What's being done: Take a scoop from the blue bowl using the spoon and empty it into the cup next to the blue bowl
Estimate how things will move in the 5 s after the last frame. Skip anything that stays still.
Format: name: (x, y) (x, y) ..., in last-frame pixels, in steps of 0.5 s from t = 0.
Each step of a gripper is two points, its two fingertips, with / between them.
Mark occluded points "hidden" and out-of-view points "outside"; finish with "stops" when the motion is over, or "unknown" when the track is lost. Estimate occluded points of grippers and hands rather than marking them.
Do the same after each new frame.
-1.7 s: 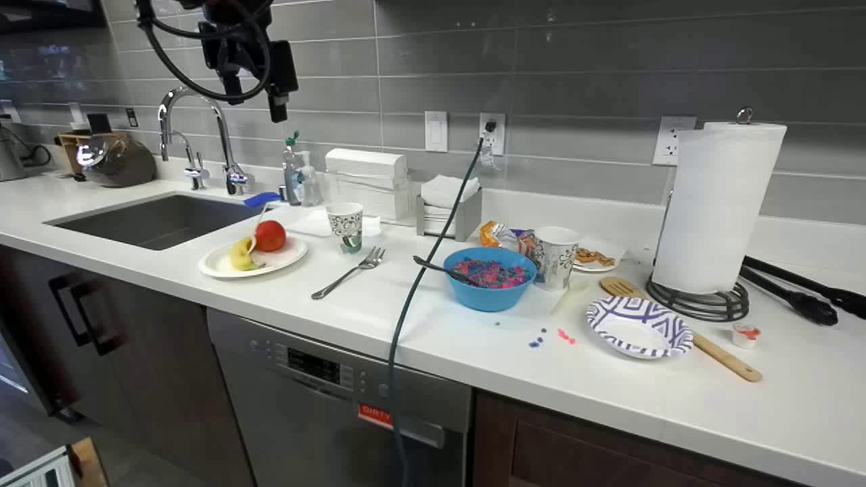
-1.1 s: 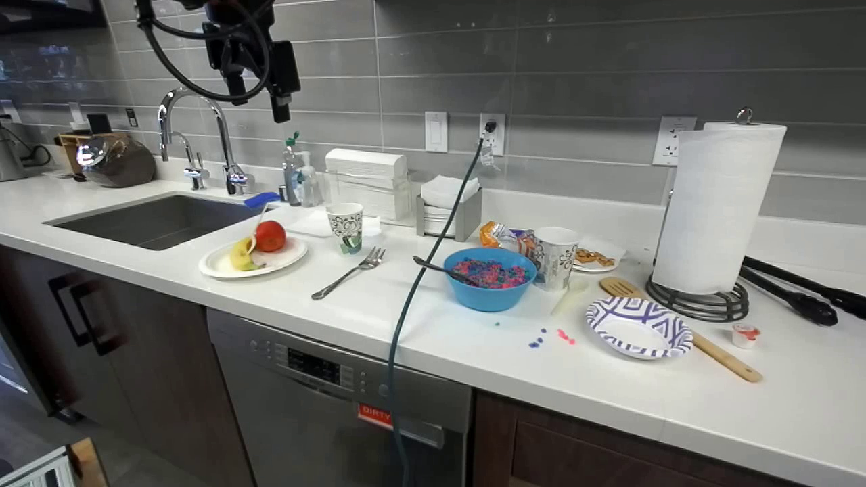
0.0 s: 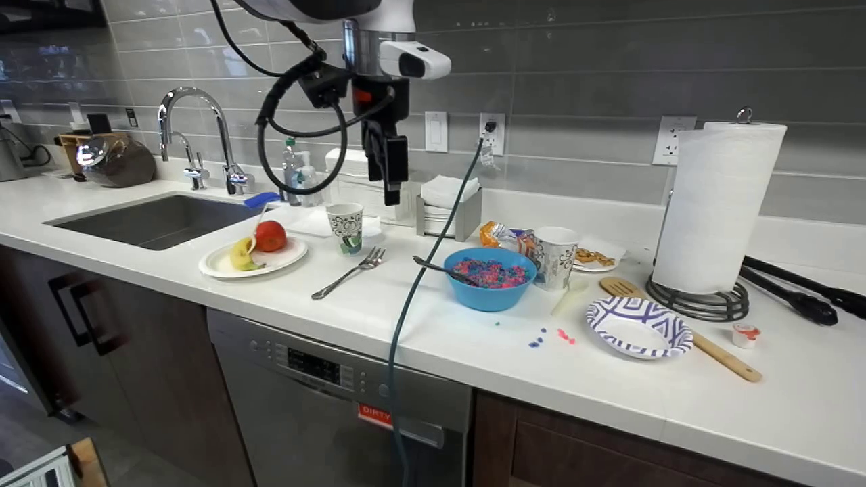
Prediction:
gripper: (393, 205)/(376, 183) (446, 231)/(430, 208) (470, 255)/(455, 232) (475, 265)/(461, 241) (473, 269)/(462, 248) (470, 271)/(463, 255) (466, 276)/(460, 261) (470, 282)/(466, 271) (466, 285)/(463, 275) (464, 279)/(463, 277) (471, 268)/(470, 265)

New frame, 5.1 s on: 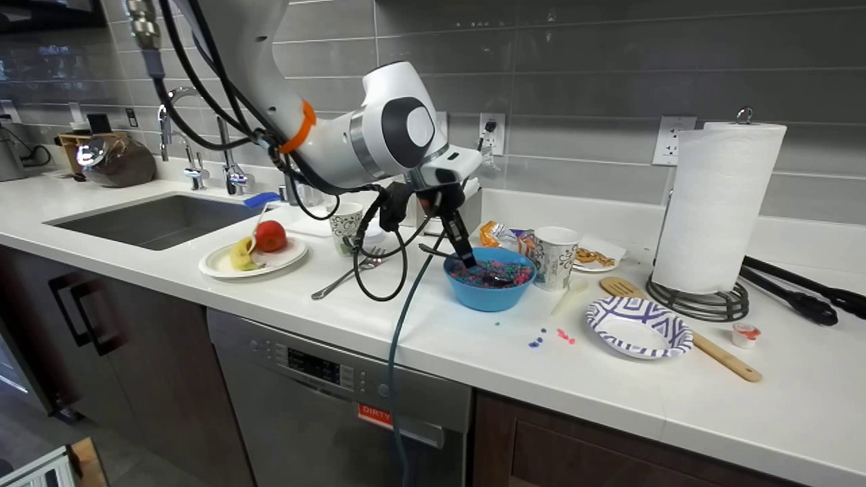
metal spoon: (471, 262) (471, 258) (467, 253) (468, 245) (481, 232) (500, 220) (513, 217) (518, 219) (523, 222) (528, 223) (534, 223)
gripper: (472, 266)/(470, 263) (468, 260)/(467, 258) (462, 256)/(461, 254) (463, 248)/(462, 246) (472, 236)/(471, 234) (495, 224)/(494, 222) (517, 216)/(516, 215) (530, 220)/(527, 218) stops

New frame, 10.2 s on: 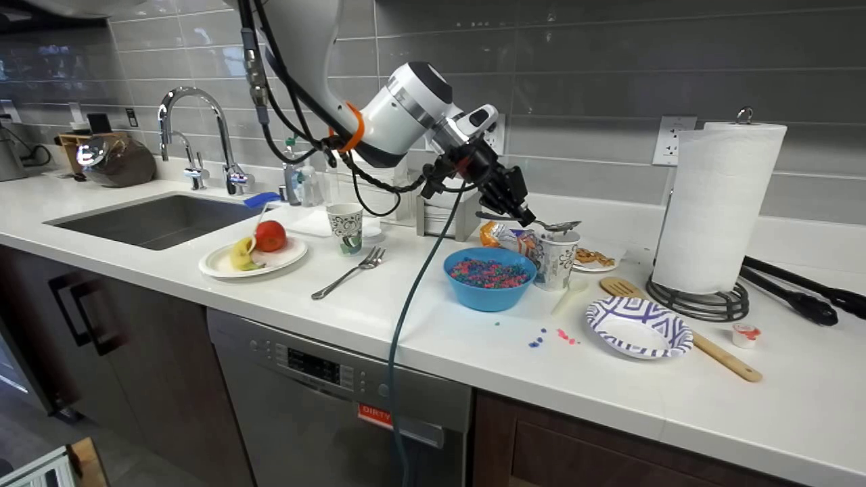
metal spoon: (534, 222) (534, 219) (534, 218) (534, 215) (532, 214) (532, 213) (533, 211) (533, 210) (530, 206) stops
gripper: (533, 221)/(530, 223) (534, 218)/(531, 220) (535, 217)/(532, 220) (536, 215)/(533, 219) (532, 211)/(530, 215) (533, 210)/(531, 214) (535, 208)/(533, 213) (534, 206)/(532, 211) (528, 209)/(525, 213) (525, 202)/(523, 205) (524, 202)/(522, 204)

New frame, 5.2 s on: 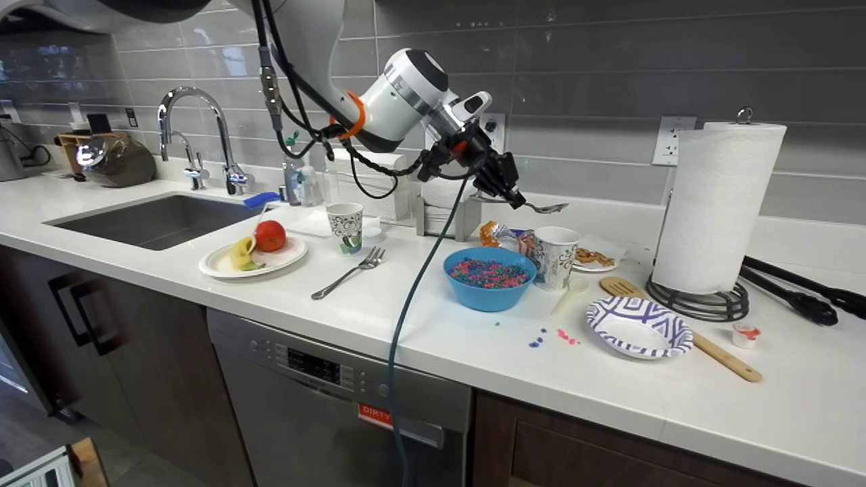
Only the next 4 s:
metal spoon: (524, 204) (524, 210) (517, 208) (493, 204) (461, 224) (454, 247) (462, 262) (471, 267) (467, 279)
gripper: (523, 203)/(521, 205) (525, 209)/(522, 211) (521, 208)/(518, 209) (494, 202)/(491, 204) (459, 224)/(454, 225) (455, 248)/(451, 248) (466, 264)/(461, 264) (478, 268)/(474, 268) (485, 268)/(469, 268)

